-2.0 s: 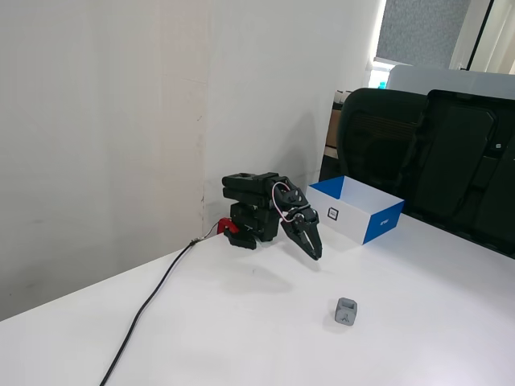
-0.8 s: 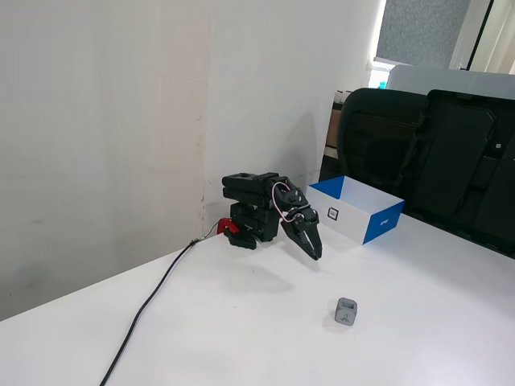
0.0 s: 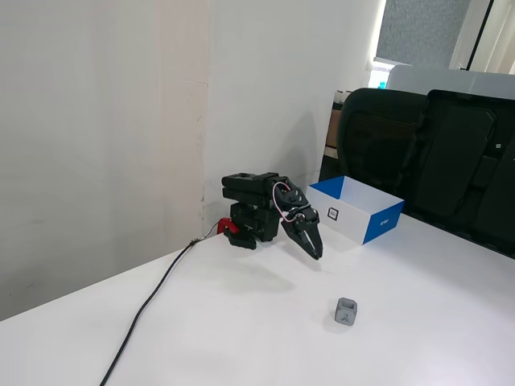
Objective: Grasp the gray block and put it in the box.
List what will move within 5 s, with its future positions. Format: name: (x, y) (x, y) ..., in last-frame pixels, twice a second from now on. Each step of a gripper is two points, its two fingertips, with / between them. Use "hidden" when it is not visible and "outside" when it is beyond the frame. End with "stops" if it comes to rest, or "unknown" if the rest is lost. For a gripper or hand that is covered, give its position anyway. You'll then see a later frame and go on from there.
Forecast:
black robot gripper: (317, 260)/(321, 257) (315, 261)/(319, 258) (293, 270)/(297, 269) (290, 270)/(294, 270) (298, 277)/(303, 277) (314, 285)/(320, 285) (325, 290)/(331, 291) (331, 298)/(341, 299) (335, 298)/(360, 304) (335, 305)/(360, 312) (338, 303)/(359, 309)

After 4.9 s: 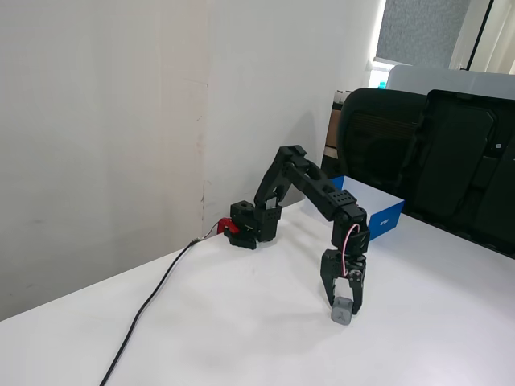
gray block: (342, 310) (368, 289) (381, 260) (384, 228) (382, 199) (369, 191) (353, 212) hidden hidden hidden hidden
black robot gripper: (333, 307)/(354, 314) (358, 287)/(381, 291) (372, 261)/(392, 262) (377, 232)/(392, 229) (377, 205)/(388, 200) (364, 197)/(374, 192) (355, 191)/(369, 183) (363, 197)/(367, 195) (385, 207)/(391, 206) (367, 224)/(373, 223) (345, 238)/(350, 237)

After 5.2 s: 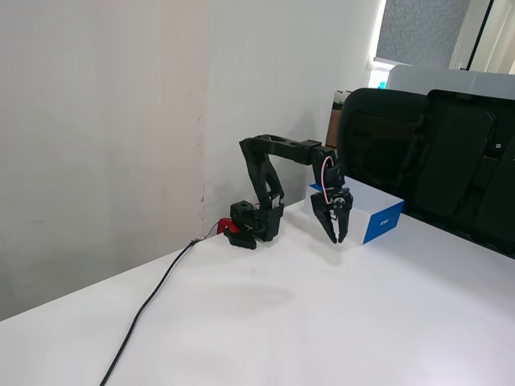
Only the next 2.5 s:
black robot gripper: (335, 243)/(340, 242) (322, 257)/(327, 256) (318, 261)/(322, 259) stops

